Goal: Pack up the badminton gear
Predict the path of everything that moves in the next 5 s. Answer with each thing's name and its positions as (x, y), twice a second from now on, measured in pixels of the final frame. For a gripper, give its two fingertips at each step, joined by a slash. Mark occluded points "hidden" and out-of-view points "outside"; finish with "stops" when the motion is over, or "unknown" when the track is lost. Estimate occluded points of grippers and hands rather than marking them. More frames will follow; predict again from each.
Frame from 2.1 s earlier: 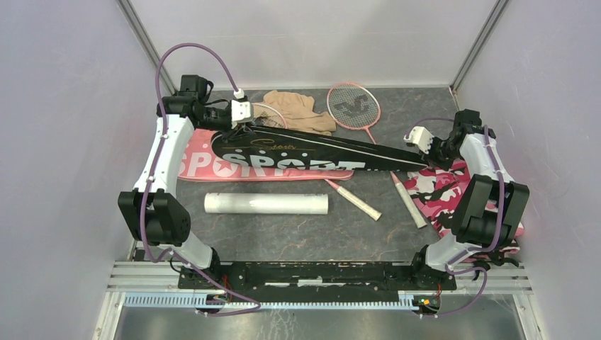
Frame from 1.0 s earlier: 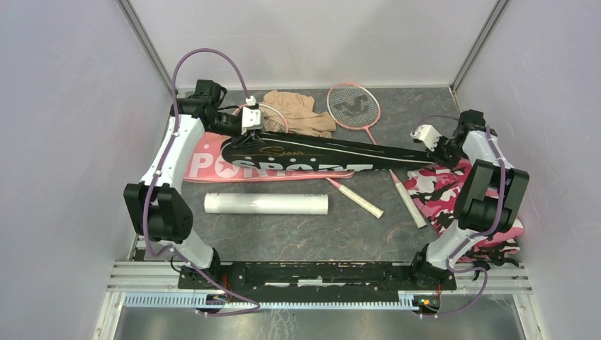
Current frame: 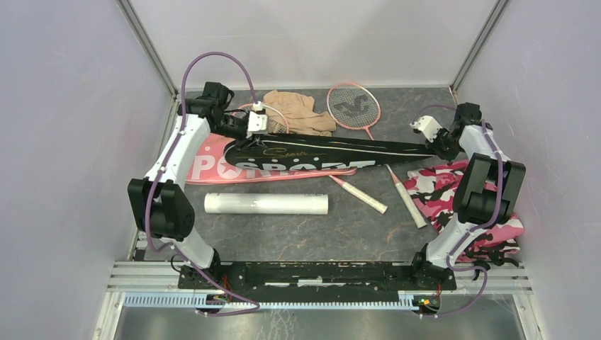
black racket bag: (318, 154) (318, 154) (318, 154) (320, 152) (342, 120) (390, 114) (425, 129) (429, 144) (434, 156) stops
robot's left gripper: (269, 138)/(268, 148) (270, 141)/(269, 147) (271, 142)/(270, 148) (272, 140)/(271, 146) (249, 85)/(265, 108) (231, 73)/(254, 89) (246, 106)/(265, 121) (245, 109)/(265, 123) (242, 126)/(262, 141) (242, 145)/(261, 160) (240, 146)/(260, 161)
robot's right gripper: (442, 157)/(442, 157) (429, 155)/(441, 135) (375, 160)/(378, 135) (360, 152)/(360, 152) (372, 133)/(372, 132) (417, 134)/(418, 134) (437, 159)/(437, 159) (440, 150)/(457, 148) (394, 140)/(412, 123) (329, 154)/(337, 136) (304, 154)/(311, 138)

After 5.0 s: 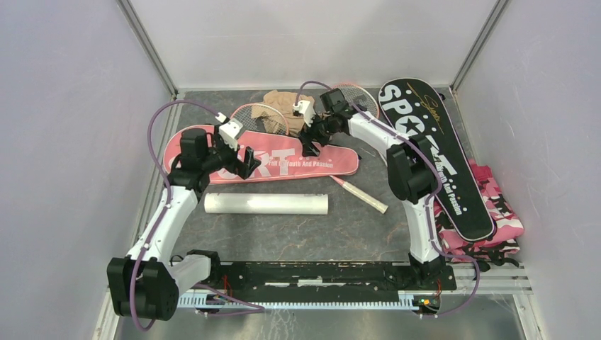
pink racket bag: (257, 156) (256, 156) (256, 156) (258, 155) (260, 154) (313, 110) (336, 128) (332, 134) (314, 127) (313, 128) (318, 133)
robot's left gripper: (240, 146)/(260, 161) (240, 147)/(260, 161) (240, 146)/(259, 161) (240, 146)/(259, 161) (240, 145)/(259, 160) (233, 129)/(255, 143) (252, 129)/(270, 134) (293, 128)/(310, 128) (307, 126)/(322, 121) (311, 130)/(311, 130) (318, 133)/(318, 133)
robot's right gripper: (304, 154)/(311, 138) (302, 155)/(309, 142) (300, 152)/(309, 136) (299, 153)/(306, 141) (307, 141)/(307, 141) (342, 101)/(342, 101) (370, 141)/(370, 141) (354, 154)/(354, 154) (334, 168)/(334, 168) (334, 167)/(335, 163) (325, 177)/(332, 154)

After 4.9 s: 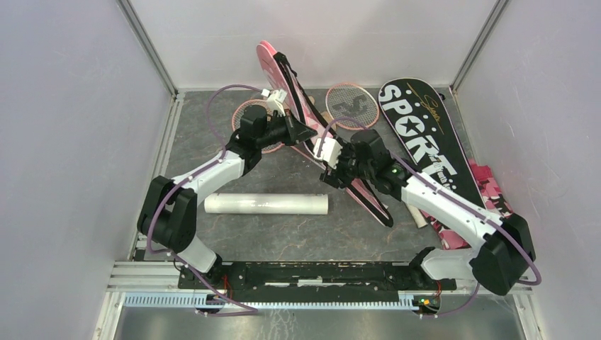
pink racket bag: (318, 132) (315, 140) (313, 142) (313, 142) (313, 143) (317, 150) (323, 161) (326, 164) (343, 154) stops
robot's left gripper: (317, 132)/(317, 132) (314, 139)/(321, 139) (306, 140)/(316, 140) (304, 139)/(309, 139) (308, 140)/(308, 140) (315, 142)/(315, 142) (325, 155)/(325, 155) (326, 159)/(326, 159) (322, 148)/(322, 148) (325, 127)/(331, 128) (327, 129)/(331, 129)
robot's right gripper: (326, 178)/(334, 154) (334, 167)/(334, 167) (335, 167)/(335, 167) (333, 169)/(334, 168) (330, 174)/(336, 161) (322, 144)/(332, 128) (320, 142)/(329, 131) (325, 139)/(326, 138) (353, 121)/(353, 121) (352, 118)/(352, 118) (353, 122)/(353, 122)

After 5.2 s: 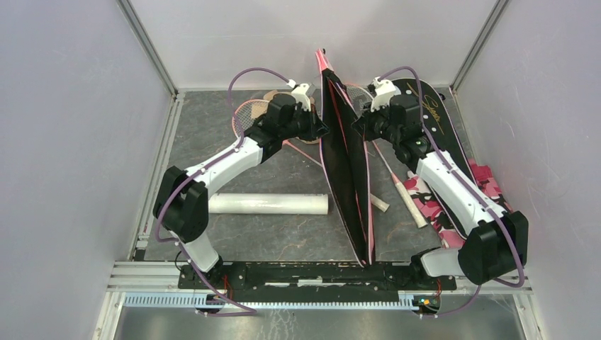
pink racket bag: (346, 155) (335, 156) (311, 152) (301, 149) (298, 148) (295, 146) (288, 143) (282, 142) (291, 142) (299, 137) (305, 135)
pink badminton racket: (377, 148) (377, 148) (377, 148) (377, 148) (377, 148) (376, 148) (377, 141) (382, 126) (380, 126) (364, 144) (356, 151)
robot's left gripper: (329, 130)/(329, 130) (328, 125)/(328, 125) (312, 123)/(312, 123) (290, 117)/(290, 117) (290, 115)/(290, 115) (290, 113)/(290, 113) (275, 108)/(275, 108) (267, 107)/(267, 107) (275, 103)/(275, 103) (282, 103)/(282, 103) (290, 101)/(290, 101)
robot's right gripper: (355, 123)/(355, 123) (346, 125)/(361, 114) (357, 135)/(371, 116) (377, 132)/(393, 120) (376, 152)/(387, 144) (376, 154)/(382, 150) (378, 150)/(378, 150) (387, 129)/(387, 129) (393, 131)/(393, 131) (387, 145)/(387, 145) (380, 147)/(380, 147)

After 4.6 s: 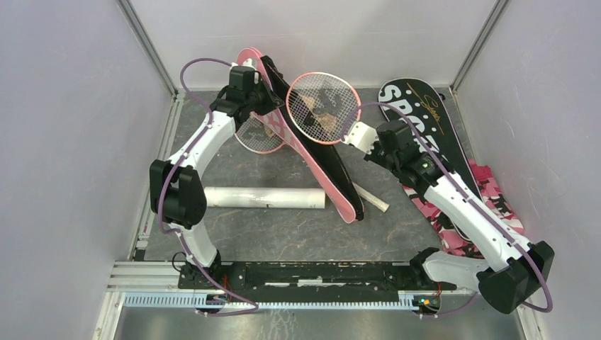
pink racket bag: (300, 136) (306, 134) (315, 142) (325, 149) (318, 145) (317, 148) (317, 150) (317, 150) (317, 147) (314, 142) (313, 140)
pink badminton racket: (361, 147) (355, 152) (348, 148) (340, 145) (331, 145) (333, 150) (333, 153) (332, 151) (328, 145) (320, 142) (319, 141)
robot's left gripper: (283, 103)/(283, 103) (294, 102)/(294, 102) (307, 108)/(307, 108) (310, 111)/(310, 111) (309, 110)/(309, 110) (310, 115)/(310, 115) (311, 116)/(311, 116) (311, 117)/(311, 117) (314, 116)/(314, 116) (313, 111)/(313, 111) (314, 108)/(314, 108)
robot's right gripper: (387, 148)/(387, 148) (376, 148)/(376, 148) (348, 142)/(348, 142) (327, 141)/(333, 133) (344, 164)/(359, 142) (367, 197)/(380, 177) (372, 208)/(380, 195) (374, 203)/(376, 198) (367, 194)/(370, 190) (355, 192)/(359, 188) (353, 194)/(357, 190)

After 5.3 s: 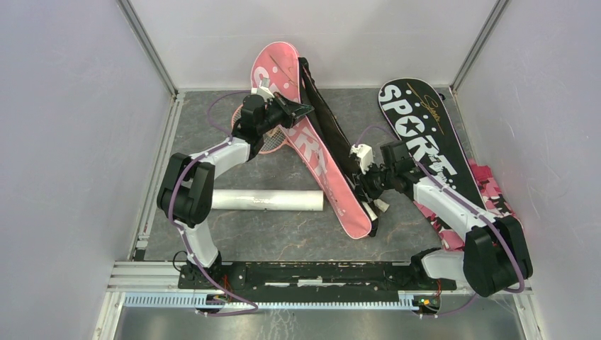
pink racket bag: (313, 139) (329, 149) (331, 147) (319, 134) (296, 125) (266, 131) (265, 135) (264, 139) (262, 136) (270, 127) (293, 125)
pink badminton racket: (318, 141) (331, 148) (332, 146) (320, 130) (297, 122) (268, 127) (267, 131) (266, 135) (264, 132) (272, 124) (294, 122)
pink badminton racket: (309, 157) (309, 157) (309, 157) (309, 157) (309, 157) (309, 157) (310, 156) (311, 155) (324, 134) (356, 101) (384, 101)
robot's left gripper: (314, 109)/(314, 109) (319, 115)/(319, 115) (317, 112)/(317, 112) (307, 98)/(307, 98) (282, 90)/(282, 90) (248, 100)/(248, 100) (244, 109)/(244, 109) (244, 109)/(244, 109) (241, 104)/(241, 104) (242, 94)/(242, 94) (298, 88)/(298, 88)
robot's right gripper: (351, 197)/(354, 193) (344, 197)/(351, 182) (353, 164)/(366, 143) (375, 135)/(396, 118) (362, 137)/(381, 121) (329, 162)/(341, 149) (315, 167)/(322, 156) (316, 164)/(317, 163) (324, 142)/(324, 142) (377, 120)/(377, 120) (401, 125)/(401, 125)

